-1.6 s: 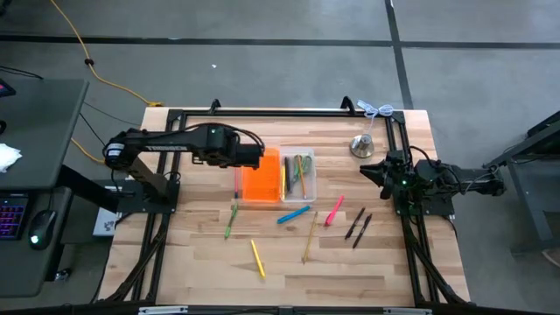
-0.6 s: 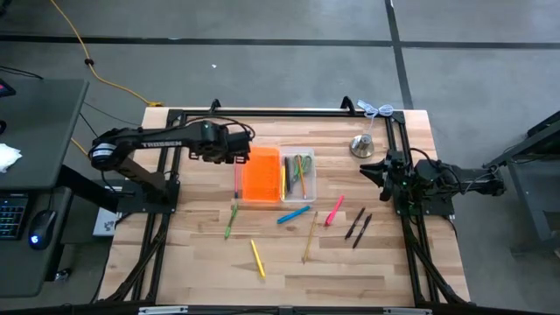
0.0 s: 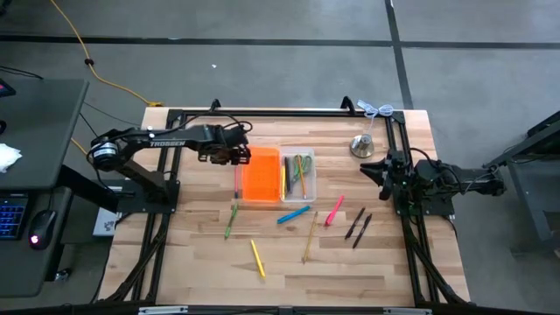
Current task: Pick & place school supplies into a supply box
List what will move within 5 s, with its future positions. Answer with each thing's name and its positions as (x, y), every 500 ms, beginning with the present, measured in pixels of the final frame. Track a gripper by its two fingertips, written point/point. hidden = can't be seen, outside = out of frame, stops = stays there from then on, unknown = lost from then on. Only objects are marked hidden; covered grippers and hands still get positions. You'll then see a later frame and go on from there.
pink pencil with blue eraser: (236, 175) (236, 175) (236, 175) (236, 175) (232, 176) (228, 175) (215, 170) (216, 163) (236, 153) (258, 150) (269, 158)
robot's left gripper: (227, 159)/(236, 160) (230, 163)/(239, 164) (229, 163)/(238, 163) (230, 169)/(238, 169) (230, 167)/(231, 167) (229, 166)/(230, 166) (215, 162)/(216, 162) (216, 155)/(217, 155) (237, 143)/(238, 142) (259, 136)/(259, 136) (273, 146)/(273, 146)

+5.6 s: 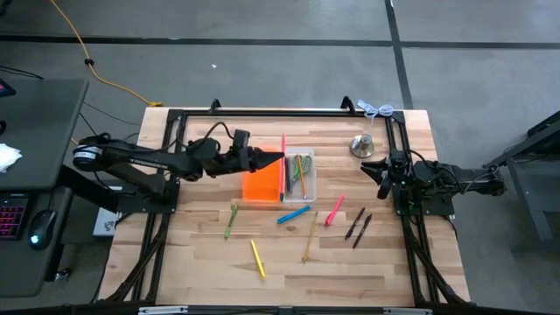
pink pencil with blue eraser: (283, 168) (284, 169) (300, 174) (307, 166) (304, 166) (300, 169) (299, 170) (297, 173) (295, 175) (299, 175) (300, 176)
robot's left gripper: (284, 155)/(284, 155) (286, 155)/(285, 155) (300, 161)/(301, 161) (307, 153)/(307, 153) (304, 153)/(305, 153) (299, 159)/(300, 159) (297, 159)/(298, 159) (294, 162)/(295, 162) (293, 166)/(294, 166) (292, 164)/(296, 164) (292, 163)/(298, 163)

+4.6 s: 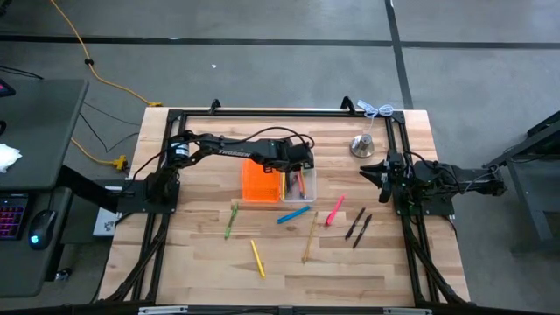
robot's left gripper: (292, 164)/(296, 164) (294, 163)/(300, 162) (299, 157)/(304, 157) (301, 162)/(305, 163) (272, 200)/(275, 201) (229, 206)/(234, 207) (227, 211)/(234, 213) (226, 218)/(239, 221) (228, 221)/(239, 224) (226, 221)/(234, 222) (228, 221)/(229, 221)

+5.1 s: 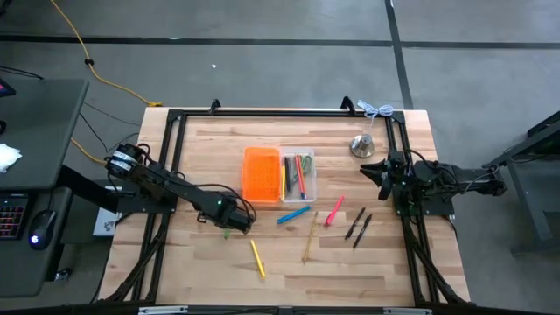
green pen: (230, 221) (228, 222) (262, 192) (300, 172) (323, 172) (323, 173) (323, 171) (322, 168) (320, 167) (321, 162) (311, 164)
robot's left gripper: (228, 221)/(230, 221) (227, 222)/(228, 222) (262, 192)/(262, 192) (300, 172)/(301, 173) (322, 175)/(323, 175) (322, 175)/(323, 176) (322, 173)/(322, 174) (321, 170)/(322, 171) (316, 170)/(320, 173) (291, 174)/(297, 178) (241, 175)/(248, 179)
robot's right gripper: (359, 170)/(360, 167) (360, 171)/(359, 168) (356, 174)/(355, 171) (341, 177)/(340, 174) (334, 174)/(332, 171) (324, 168)/(322, 160) (318, 168)/(317, 162) (318, 165)/(318, 164) (318, 164)/(318, 164) (317, 159)/(317, 159) (306, 161)/(306, 161)

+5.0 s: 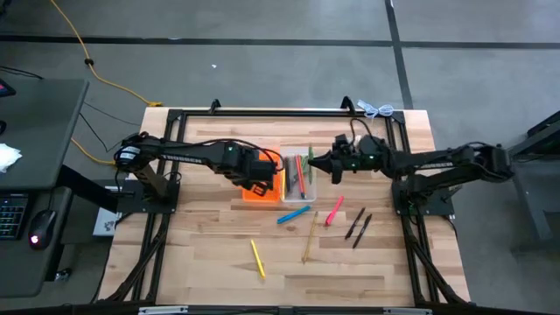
green pen: (311, 164) (292, 165) (293, 165) (293, 165) (293, 166) (291, 170) (288, 174) stops
robot's left gripper: (241, 175)/(248, 179) (218, 175)/(225, 179) (210, 178)/(217, 181) (219, 177)/(225, 179) (225, 174)/(230, 175) (232, 172)/(236, 174) (236, 175)/(240, 177) (237, 176)/(240, 179) (237, 180)/(240, 182) stops
robot's right gripper: (306, 161)/(306, 161) (287, 162)/(287, 162) (290, 158)/(290, 158) (291, 158)/(291, 158) (287, 161)/(287, 161) (289, 170)/(290, 170) (290, 173)/(291, 173) (290, 174)/(291, 173) (289, 174)/(292, 172) (289, 171)/(292, 168) (308, 183)/(310, 179)

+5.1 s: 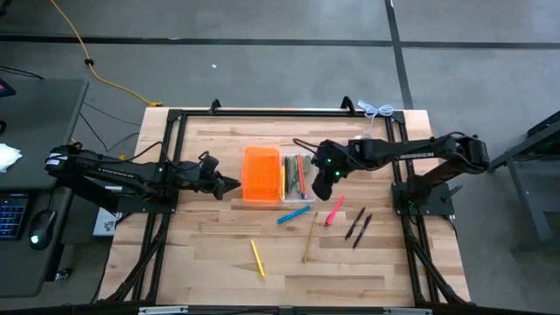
robot's left gripper: (238, 182)/(241, 185) (241, 182)/(243, 187) (241, 183)/(243, 187) (241, 183)/(243, 187) (240, 184)/(242, 188) (239, 185)/(241, 190) (238, 193)/(238, 197) (227, 189)/(225, 195) (224, 180)/(223, 187) (229, 183)/(228, 189) (229, 184)/(228, 190)
robot's right gripper: (311, 186)/(313, 182) (320, 202)/(322, 198) (334, 214)/(338, 211) (334, 214)/(338, 212) (330, 209)/(335, 208) (334, 207)/(340, 207) (330, 209)/(335, 210) (332, 210)/(337, 211) (331, 208)/(336, 209) (332, 206)/(336, 206) (336, 207)/(336, 207)

